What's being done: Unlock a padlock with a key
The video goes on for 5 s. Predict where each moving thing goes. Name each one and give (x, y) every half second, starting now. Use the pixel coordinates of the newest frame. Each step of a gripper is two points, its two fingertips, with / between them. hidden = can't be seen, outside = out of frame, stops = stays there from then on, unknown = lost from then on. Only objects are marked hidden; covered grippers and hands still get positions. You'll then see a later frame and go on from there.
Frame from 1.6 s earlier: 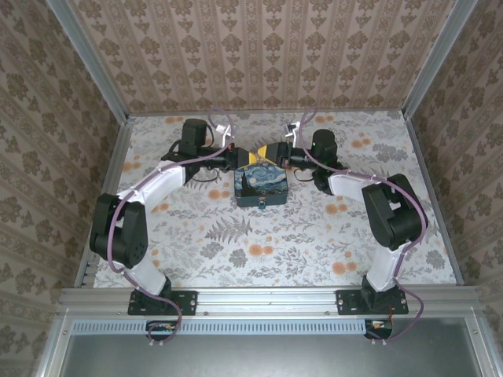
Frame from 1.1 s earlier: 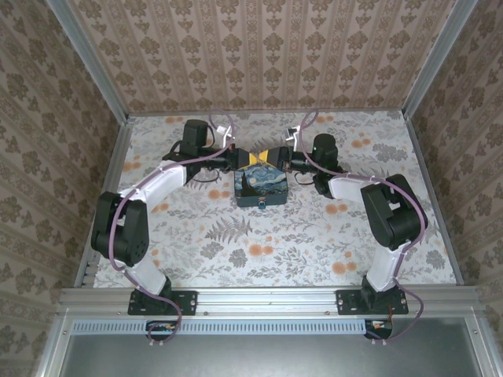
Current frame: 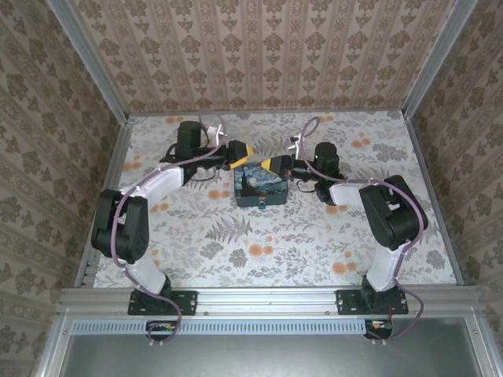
small silver keys on a ring: (259, 167) (259, 169) (258, 169) (256, 163) (254, 160) (252, 157) (251, 155) (253, 155) stops
robot's left gripper: (248, 157)/(254, 151) (243, 160)/(247, 148) (247, 161)/(251, 147) (248, 160)/(251, 145) (250, 153)/(251, 140) (253, 153)/(253, 142) (254, 158)/(255, 147) (258, 156)/(259, 150) stops
robot's right gripper: (262, 164)/(262, 164) (266, 162)/(266, 162) (261, 166)/(261, 166) (260, 155)/(260, 155) (260, 152)/(261, 152) (251, 159)/(251, 159) (254, 156)/(254, 156) (253, 153)/(254, 153) (254, 154)/(254, 154) (254, 155)/(255, 155) (251, 158)/(260, 151)

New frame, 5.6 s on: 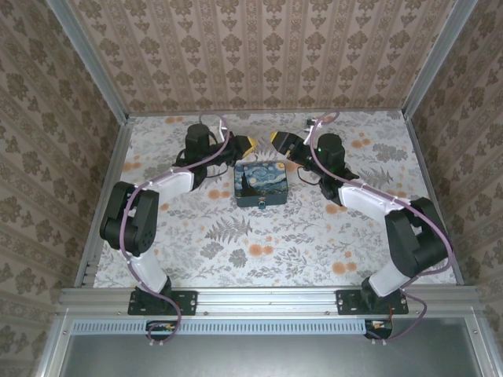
robot's left gripper: (257, 141)/(257, 141) (257, 130)/(257, 130) (254, 127)/(254, 127) (254, 130)/(254, 130) (254, 130)/(254, 130) (253, 131)/(254, 128) (247, 144)/(249, 136) (249, 150)/(253, 143) (251, 149)/(253, 144) (252, 147)/(253, 145) (254, 146)/(254, 146)
robot's right gripper: (270, 134)/(278, 138) (267, 136)/(268, 144) (262, 138)/(260, 150) (259, 131)/(255, 144) (255, 135)/(254, 138) (256, 137)/(255, 137) (263, 147)/(263, 148) (259, 151)/(259, 152) (256, 151)/(256, 151) stops

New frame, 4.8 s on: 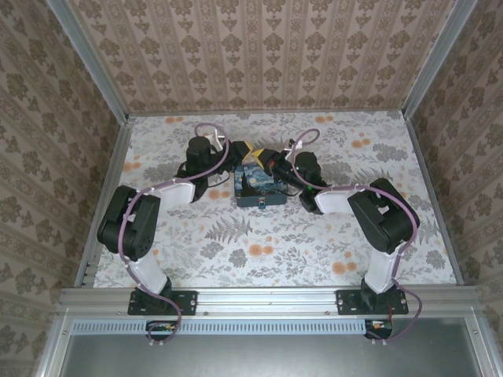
small silver keys on a ring: (253, 155) (255, 153) (255, 148) (256, 149) (256, 148) (256, 148) (256, 150) (257, 159) (265, 167) (274, 169) (273, 174)
robot's left gripper: (253, 146)/(254, 145) (253, 145)/(253, 145) (256, 140)/(256, 140) (259, 142)/(259, 142) (258, 140)/(258, 140) (257, 139)/(257, 139) (257, 138)/(257, 138) (257, 141)/(258, 140) (248, 153)/(256, 146) (254, 193)/(268, 192) (265, 198)/(280, 201)
robot's right gripper: (254, 152)/(254, 153) (259, 152)/(262, 160) (268, 142)/(271, 148) (257, 142)/(258, 145) (256, 145)/(257, 148) (254, 148)/(255, 151) (255, 150)/(255, 150) (257, 152)/(257, 152) (277, 164)/(277, 165) (277, 165)/(278, 166) (275, 169)/(276, 169)

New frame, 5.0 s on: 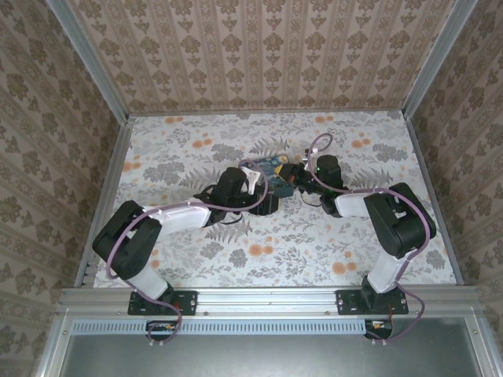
Starry Night tin box: (266, 178) (266, 178) (266, 178) (264, 178) (262, 177) (262, 176) (265, 173) (269, 172) (269, 172) (272, 170) (274, 169)
small silver keys on a ring: (273, 174) (272, 180) (270, 181) (266, 181) (263, 181) (262, 180) (261, 179) (261, 178) (262, 178) (267, 176) (268, 175)
robot's left gripper: (266, 198)/(280, 201) (254, 205)/(270, 208) (247, 196)/(262, 196) (248, 200)/(263, 201) (254, 203)/(269, 205) (256, 198)/(273, 203) (260, 191)/(278, 198) (262, 189)/(277, 191) (259, 189)/(274, 191) (258, 188)/(274, 192) (263, 183)/(280, 188)
robot's right gripper: (275, 169)/(276, 169) (275, 173)/(275, 174) (273, 174)/(273, 174) (268, 174)/(268, 174) (265, 175)/(265, 175) (263, 175)/(264, 176) (263, 174)/(263, 175) (263, 174)/(263, 174) (265, 171)/(266, 171) (269, 169)/(270, 169) (270, 168)/(271, 169)

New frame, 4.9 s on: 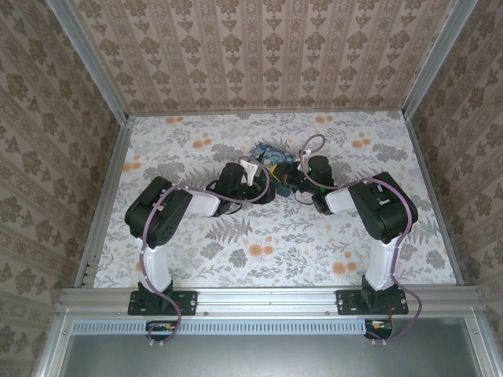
robot's left gripper: (261, 184)/(277, 189) (267, 182)/(283, 187) (277, 187)/(290, 191) (274, 186)/(286, 188) (270, 183)/(282, 183) (272, 182)/(284, 182) (273, 183)/(283, 182) stops

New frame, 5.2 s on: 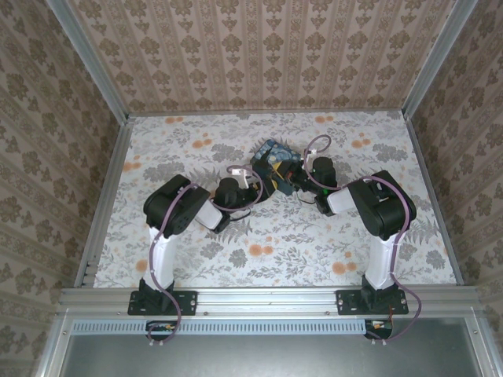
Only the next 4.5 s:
small silver keys on a ring: (271, 172) (271, 172) (271, 172) (271, 172) (274, 189) (278, 206) (277, 206) (275, 202) (273, 197) (273, 196)
robot's left gripper: (271, 185)/(278, 182) (271, 184)/(276, 182) (271, 184)/(275, 183) (273, 183)/(274, 183) (270, 183)/(271, 183) stops
robot's right gripper: (274, 166)/(274, 166) (274, 166)/(274, 166) (274, 166)/(274, 166) (274, 166)/(274, 166) (282, 181)/(282, 182) (280, 206)/(281, 206) (278, 202)/(279, 202) (276, 198)/(276, 198) (274, 194)/(274, 195) (274, 193)/(274, 194)

